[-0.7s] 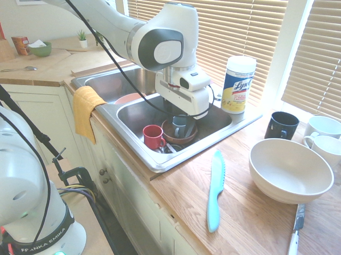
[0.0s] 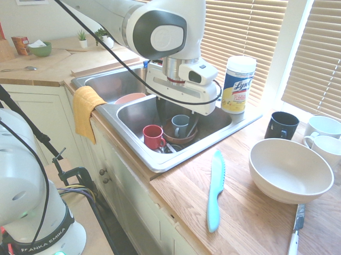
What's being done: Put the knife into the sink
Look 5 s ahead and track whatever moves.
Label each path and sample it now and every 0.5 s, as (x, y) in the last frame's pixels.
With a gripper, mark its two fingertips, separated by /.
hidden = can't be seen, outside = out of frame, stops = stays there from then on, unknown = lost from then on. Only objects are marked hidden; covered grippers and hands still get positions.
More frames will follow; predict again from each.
light blue plastic knife: (216, 191) (216, 191) (216, 191) (216, 191) (216, 191) (214, 191) (213, 188) (211, 184) (218, 161) (227, 129) (213, 107)
gripper: (189, 135)/(166, 125) (211, 175)/(179, 169) (220, 197)/(188, 190) (219, 199)/(188, 191) (219, 199)/(189, 191) (221, 197)/(191, 188) (214, 195)/(198, 189) (212, 192)/(204, 190) (225, 171)/(221, 169) (239, 135)/(235, 133) (213, 106)/(210, 105)

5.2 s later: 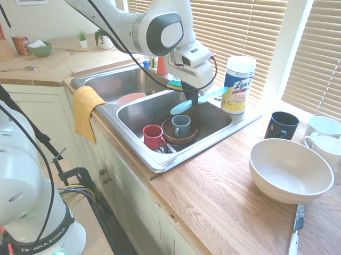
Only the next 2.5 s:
light blue plastic knife: (199, 100) (184, 117) (180, 138) hidden hidden hidden
gripper: (199, 103)/(197, 102) (178, 121)/(177, 119) (174, 139)/(173, 138) (171, 151)/(170, 149) (170, 157)/(169, 155) (172, 155)/(170, 152)

